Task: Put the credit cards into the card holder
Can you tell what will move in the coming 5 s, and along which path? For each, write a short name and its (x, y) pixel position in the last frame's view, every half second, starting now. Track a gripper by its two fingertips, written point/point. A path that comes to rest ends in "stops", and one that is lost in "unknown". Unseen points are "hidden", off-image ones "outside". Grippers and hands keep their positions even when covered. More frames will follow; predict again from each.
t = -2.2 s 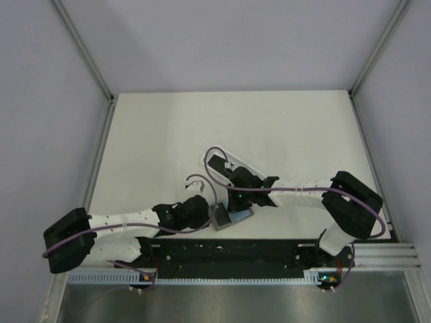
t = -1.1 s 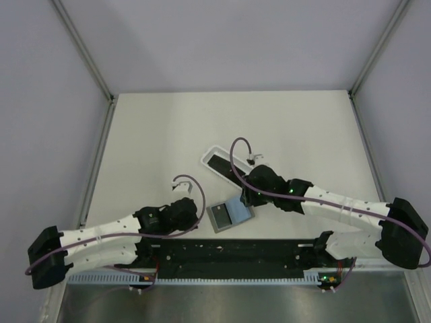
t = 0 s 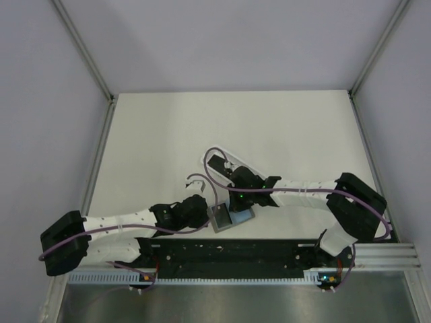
robot's left gripper: (208, 219)/(208, 219) (210, 220)/(210, 220) (210, 220)/(210, 220) (210, 220)/(210, 220) (207, 218)/(208, 218) (203, 216)/(203, 216) (198, 207)/(198, 207) (207, 192)/(207, 192) (214, 191)/(214, 191) (215, 191)/(215, 191) (209, 173)/(209, 173)
robot's right gripper: (230, 210)/(230, 210) (227, 210)/(227, 210) (226, 210)/(226, 210) (225, 201)/(227, 200) (238, 196)/(242, 194) (244, 190)/(252, 189) (246, 182)/(255, 181) (239, 173)/(247, 173) (235, 174)/(244, 173) (232, 172)/(242, 172) (231, 171)/(241, 171)

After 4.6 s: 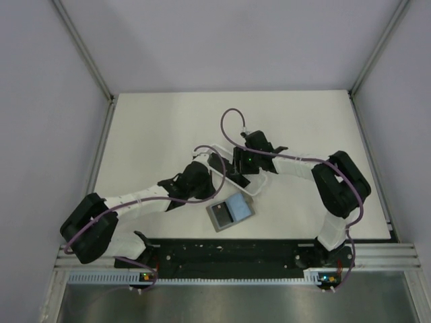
robot's left gripper: (215, 191)/(215, 191) (206, 158)/(206, 158) (196, 143)/(196, 143) (202, 147)/(202, 147) (205, 153)/(205, 153) (206, 156)/(206, 156) (207, 157)/(207, 157) (207, 158)/(207, 158) (207, 158)/(207, 158) (198, 150)/(199, 150) (191, 151)/(194, 150)
robot's right gripper: (231, 173)/(240, 173) (230, 168)/(239, 168) (223, 160)/(231, 163) (225, 162)/(232, 165) (223, 161)/(230, 164) (221, 158)/(228, 161) (218, 159)/(225, 161) (216, 160)/(221, 162) (216, 158)/(220, 160) (220, 160)/(226, 162) (218, 159)/(226, 161)

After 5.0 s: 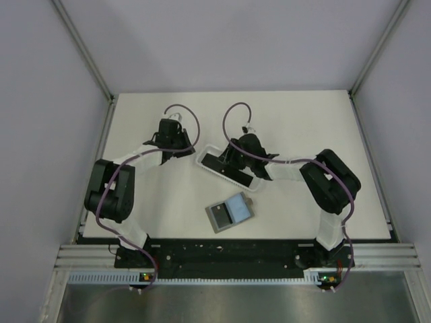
robot's left gripper: (191, 151)/(194, 150) (195, 153)/(198, 152) (197, 153)/(199, 152) (197, 152)/(199, 152) (200, 153)/(201, 153) (200, 153)/(201, 153) (200, 153)/(201, 153) (200, 153)/(201, 153) (198, 151)/(199, 151) stops
robot's right gripper: (218, 159)/(226, 161) (218, 160)/(225, 163) (215, 159)/(222, 162) (211, 160)/(218, 163) (210, 159)/(216, 162) (221, 162)/(229, 165) (221, 163)/(230, 166) (219, 161)/(228, 164) (216, 161)/(225, 163) (211, 161)/(219, 163) (211, 162)/(219, 163)

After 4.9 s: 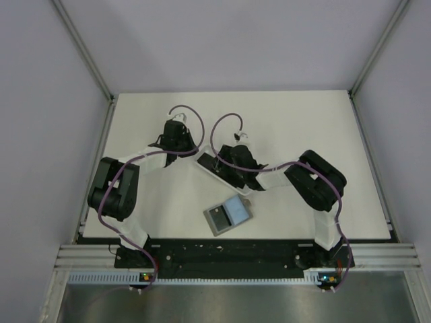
grey and blue card holder: (228, 215) (226, 218) (224, 222) (222, 225) (220, 227) (219, 228) (216, 231) (212, 236) stops
white plastic tray: (226, 170) (224, 172) (223, 174) (223, 176) (222, 177) (222, 177) (220, 178) (218, 182) stops
black credit card: (222, 172) (221, 172) (219, 174) (218, 175) (217, 176) (216, 176) (213, 178) stops
black credit card: (234, 180) (234, 182) (233, 185) (232, 188) (231, 190) (229, 190) (225, 193) (221, 198) (221, 198) (224, 199) (225, 200)
robot's right gripper: (211, 162)/(219, 163) (211, 163)/(219, 165) (213, 166)/(218, 166) (214, 167)/(217, 167) (214, 166)/(216, 166) (213, 166)/(216, 166) (210, 165)/(213, 166) (206, 162)/(209, 162) (207, 162)/(209, 163) (209, 164)/(209, 164) (222, 158)/(222, 158)

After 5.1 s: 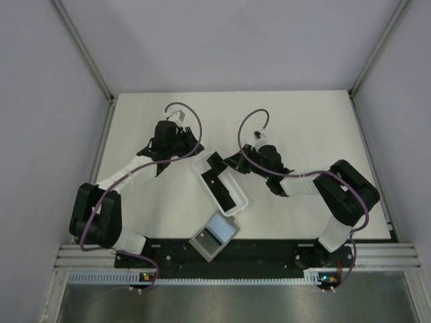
white plastic tray: (220, 183) (220, 183) (220, 183) (220, 183) (220, 183) (220, 183) (221, 183) (222, 183) (223, 177) (232, 155) (245, 134)
black credit card: (217, 163) (218, 162) (217, 159) (216, 161) (217, 161) (216, 162) (212, 163) (206, 163) (201, 164) (200, 166) (198, 168)
black credit card: (212, 180) (212, 180) (212, 180) (212, 180) (212, 180) (211, 179) (210, 178) (211, 178) (216, 173) (232, 154) (246, 134)
black credit card: (226, 200) (226, 200) (226, 200) (226, 200) (226, 200) (226, 200) (226, 200) (226, 200) (226, 194) (231, 171) (241, 147)
robot's left gripper: (199, 149)/(203, 148) (199, 159)/(210, 156) (203, 160)/(212, 157) (207, 156)/(214, 153) (212, 157)/(214, 156) (213, 160)/(213, 160) (207, 165)/(207, 165) (200, 162)/(200, 162) (199, 163)/(199, 163) (197, 166)/(197, 166) (196, 165)/(196, 165)
robot's right gripper: (224, 160)/(224, 160) (226, 159)/(226, 159) (224, 156)/(224, 156) (224, 159)/(224, 159) (223, 160)/(223, 160) (224, 162)/(224, 163) (230, 168)/(234, 169) (238, 185)/(247, 184) (237, 188)/(238, 188) (243, 162)/(243, 162) (253, 149)/(264, 151)

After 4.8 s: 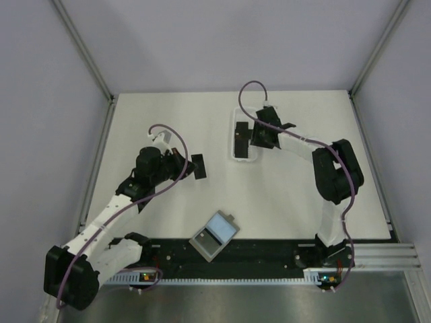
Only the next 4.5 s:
grey and blue card holder: (214, 236) (214, 236) (214, 236) (214, 236) (219, 230) (229, 216) (238, 207) (244, 202) stops
black credit card: (199, 166) (198, 171) (197, 172) (197, 173) (197, 173) (201, 175) (212, 179) (224, 181) (231, 182) (234, 185)
robot's left gripper: (196, 165)/(196, 165) (196, 169)/(196, 169) (194, 172)/(194, 172) (194, 173)/(194, 173) (194, 173)/(194, 173) (196, 174)/(196, 174) (202, 174)/(202, 174) (223, 181)/(223, 181) (231, 180)/(231, 180) (233, 184)/(233, 184)
robot's right gripper: (252, 143)/(260, 145) (231, 180)/(241, 177) (223, 210)/(234, 203) (226, 220)/(233, 214) (237, 209)/(237, 209) (252, 196)/(252, 196) (264, 192)/(276, 193) (240, 185)/(249, 181) (234, 191)/(238, 187) (234, 189)/(236, 187)

